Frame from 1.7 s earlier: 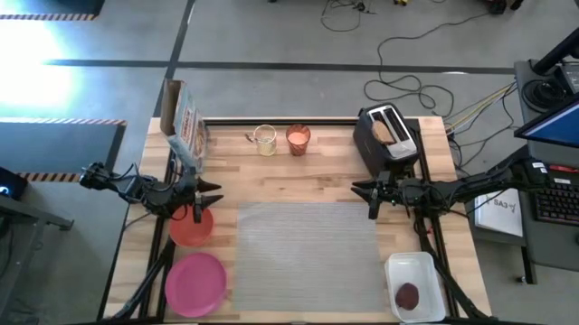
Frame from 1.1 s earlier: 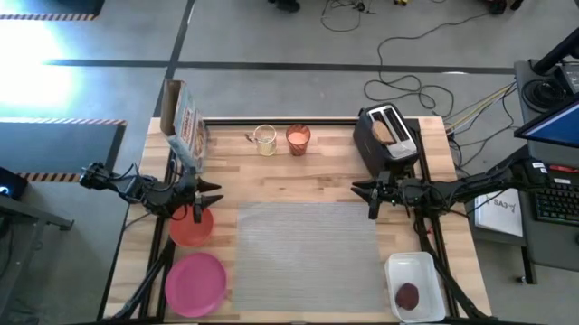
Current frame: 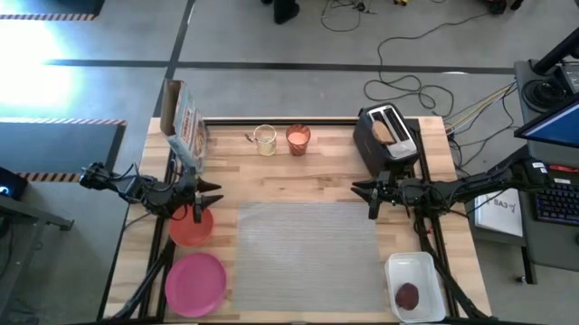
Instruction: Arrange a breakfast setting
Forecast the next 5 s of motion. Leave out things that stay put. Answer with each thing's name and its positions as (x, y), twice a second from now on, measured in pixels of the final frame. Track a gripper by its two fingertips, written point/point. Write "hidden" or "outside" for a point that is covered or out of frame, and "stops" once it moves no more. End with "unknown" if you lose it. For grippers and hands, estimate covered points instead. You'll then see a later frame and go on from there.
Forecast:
robot's left gripper: (222, 188)/(224, 196) (224, 192)/(225, 200) (231, 191)/(232, 200) (239, 191)/(242, 199) (237, 200)/(240, 208) (234, 210)/(239, 224) (235, 222)/(241, 240) (228, 230)/(231, 249) (208, 231)/(214, 250) (201, 229)/(209, 246) (201, 227)/(209, 243)

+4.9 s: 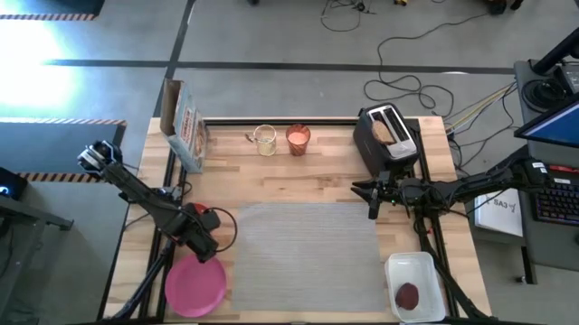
red bowl: (191, 226) (192, 225) (196, 224) (200, 223) (217, 217) (251, 212) (279, 215) (296, 224) (307, 231) (314, 234) (317, 236)
robot's left gripper: (201, 227)/(209, 244) (203, 230)/(207, 240) (206, 235)/(208, 238) (209, 239)/(209, 239) (222, 237)/(222, 237) (259, 231)/(259, 231) (279, 240)/(279, 240) (289, 249)/(289, 249) (297, 252)/(297, 252) (301, 253)/(301, 253) (304, 254)/(304, 254)

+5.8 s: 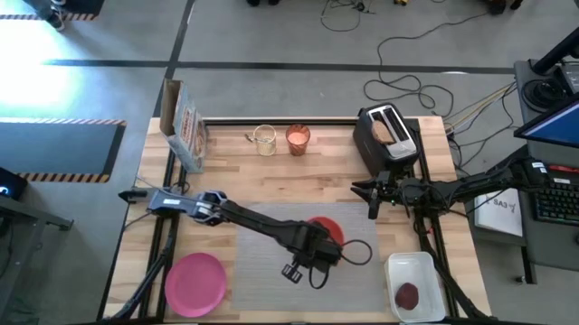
red bowl: (321, 239) (319, 240) (318, 241) (318, 241) (318, 241) (318, 241) (318, 241) (319, 241) (319, 233) (318, 220) (312, 206)
grey placemat: (308, 256) (308, 256) (308, 256) (308, 256) (308, 256) (308, 256) (308, 256) (309, 256) (309, 249) (309, 236) (305, 222)
robot's left gripper: (308, 258)/(308, 259) (308, 259)/(304, 264) (300, 251)/(297, 256) (270, 244)/(269, 245) (255, 247)/(255, 248) (278, 248)/(278, 249) (290, 244)/(289, 245) (292, 239)/(292, 239) (290, 230)/(290, 230) (288, 217)/(288, 218) (282, 208)/(282, 209)

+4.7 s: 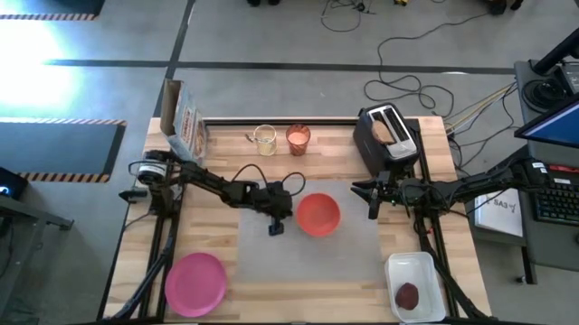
red bowl: (318, 214) (306, 200) (298, 199) (290, 201) (289, 202) (289, 202) (293, 200) (301, 196) stops
grey placemat: (309, 230) (299, 218) (291, 217) (286, 218) (284, 220) (284, 220) (287, 218) (294, 212) stops
robot's left gripper: (287, 213)/(287, 214) (275, 206)/(275, 206) (269, 205)/(269, 206) (265, 207)/(265, 208) (250, 212)/(250, 213) (233, 217)/(233, 218) (234, 212)/(234, 213) (243, 201)/(243, 201) (247, 201)/(247, 202) (251, 206)/(251, 208) (258, 207)/(258, 212)

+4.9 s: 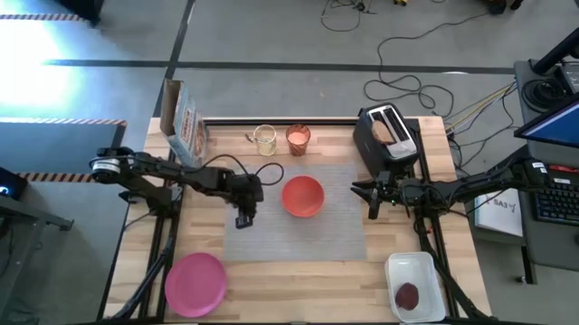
red bowl: (302, 196) (302, 196) (302, 196) (302, 196) (301, 195) (299, 193) (302, 190) (309, 187) stops
robot's left gripper: (256, 207)/(257, 212) (266, 201)/(266, 206) (283, 203)/(282, 209) (293, 209)/(291, 217) (295, 211)/(293, 219) (294, 212)/(293, 215) (294, 212)/(294, 212) (304, 208)/(304, 208) (314, 204)/(314, 204) (311, 203)/(311, 203) (307, 206)/(307, 206)

